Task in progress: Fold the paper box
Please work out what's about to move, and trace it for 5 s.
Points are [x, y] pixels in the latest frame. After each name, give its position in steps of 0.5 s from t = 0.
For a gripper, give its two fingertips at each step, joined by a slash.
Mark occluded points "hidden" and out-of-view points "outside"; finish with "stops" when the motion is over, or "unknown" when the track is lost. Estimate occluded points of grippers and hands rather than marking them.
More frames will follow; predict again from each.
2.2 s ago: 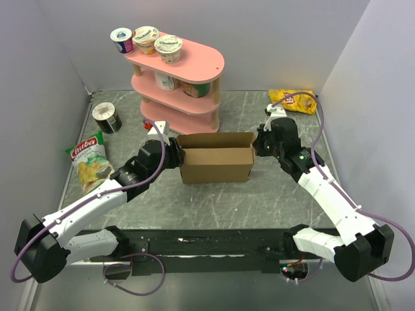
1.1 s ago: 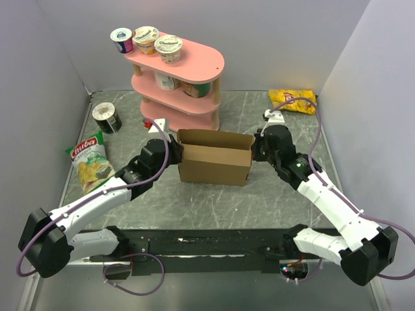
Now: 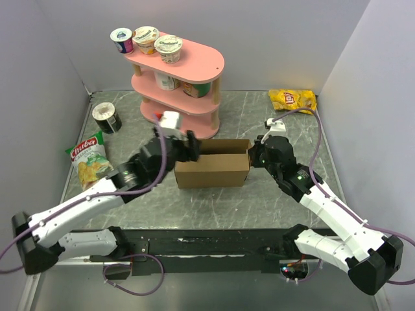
robot's left gripper: [180, 137]/[201, 140] [228, 158]/[241, 165] [238, 154]/[250, 159] [237, 152]/[246, 156] [239, 152]/[248, 156] [240, 153]/[249, 156] [238, 154]/[247, 157] [237, 154]/[245, 157] [236, 153]/[245, 156] [236, 152]/[246, 156] [225, 152]/[242, 160]

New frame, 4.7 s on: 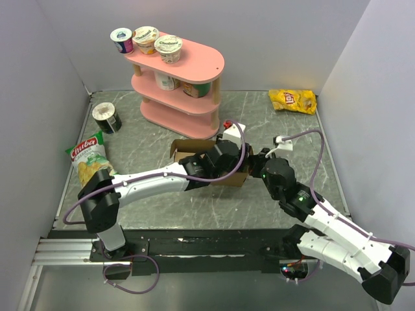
robot's left gripper: [231, 151]/[246, 156] [218, 149]/[237, 159] [168, 126]/[190, 132] [165, 146]/[177, 147] [173, 148]/[173, 148] [175, 146]/[175, 146] [176, 146]/[176, 146] stops
robot's right gripper: [250, 158]/[250, 158] [250, 157]/[250, 157] [249, 157]/[249, 157] [249, 157]/[249, 157] [248, 156]/[248, 156] [248, 155]/[248, 155] [248, 155]/[248, 155] [248, 155]/[248, 155] [248, 155]/[248, 155] [248, 155]/[248, 155] [243, 162]/[256, 163]

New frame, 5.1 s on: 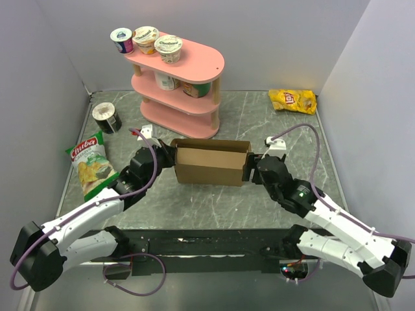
robot's left gripper: [175, 149]/[175, 149] [175, 149]/[175, 149] [175, 149]/[175, 149] [176, 149]/[176, 149] [177, 149]/[177, 149] [178, 149]/[178, 149] [179, 149]/[179, 149] [182, 148]/[182, 148] [174, 157]/[188, 158] [170, 137]/[180, 139] [176, 144]/[181, 145]
robot's right gripper: [244, 166]/[264, 166] [251, 157]/[264, 156] [247, 151]/[256, 149] [250, 147]/[250, 147] [251, 147]/[251, 147] [252, 145]/[252, 145] [252, 147]/[252, 147] [254, 151]/[254, 151] stops

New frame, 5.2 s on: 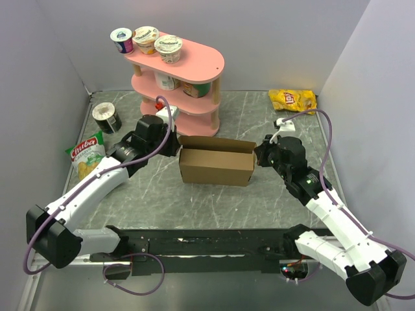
robot's left gripper: [179, 144]/[179, 145] [182, 143]/[182, 143] [182, 142]/[182, 142] [182, 144]/[182, 144] [183, 145]/[183, 145] [184, 145]/[184, 145] [185, 145]/[185, 145] [185, 144]/[185, 144] stops
robot's right gripper: [255, 150]/[255, 150] [255, 149]/[255, 149] [255, 149]/[255, 149] [256, 150]/[256, 150] [257, 150]/[257, 150] [258, 150]/[258, 150] [258, 151]/[258, 151] [257, 152]/[257, 152] [255, 160]/[266, 162] stops

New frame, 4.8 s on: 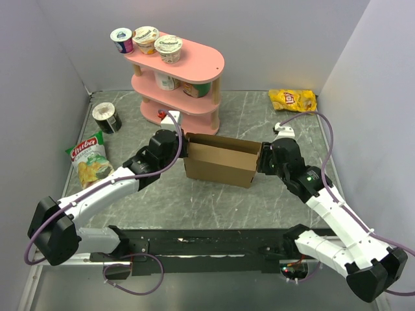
robot's right gripper: [258, 161]/[267, 161] [259, 157]/[265, 157] [262, 155]/[262, 155] [262, 156]/[262, 156] [261, 157]/[261, 157] [261, 159]/[261, 159] [261, 161]/[265, 161] [259, 151]/[277, 152] [262, 149]/[272, 148] [263, 146]/[265, 146] [264, 146]/[264, 146]

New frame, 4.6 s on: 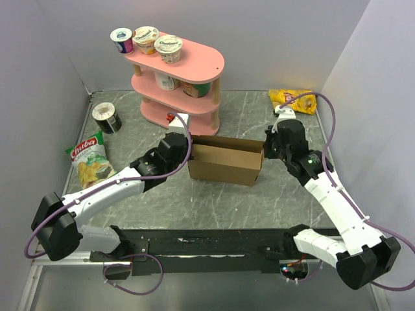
brown cardboard box: [226, 160] [226, 160] [226, 161] [226, 162] [226, 162] [226, 163] [226, 165] [224, 165] [220, 165] [217, 165] [216, 165]
robot's left gripper: [191, 144]/[191, 144] [191, 145]/[191, 145] [191, 145]/[191, 145] [192, 145]/[192, 145] [192, 145]/[192, 145] [192, 145]/[192, 145] [192, 145]/[192, 145] [190, 146]/[190, 146] [185, 143]/[185, 143] [183, 141]/[183, 141] [174, 149]/[186, 151]
robot's right gripper: [264, 145]/[264, 145] [264, 146]/[264, 146] [266, 145]/[266, 145] [265, 148]/[265, 148] [264, 152]/[264, 152] [263, 156]/[263, 156] [263, 160]/[263, 160] [263, 160]/[263, 160] [257, 161]/[257, 161] [252, 163]/[252, 163] [253, 164]/[253, 164]

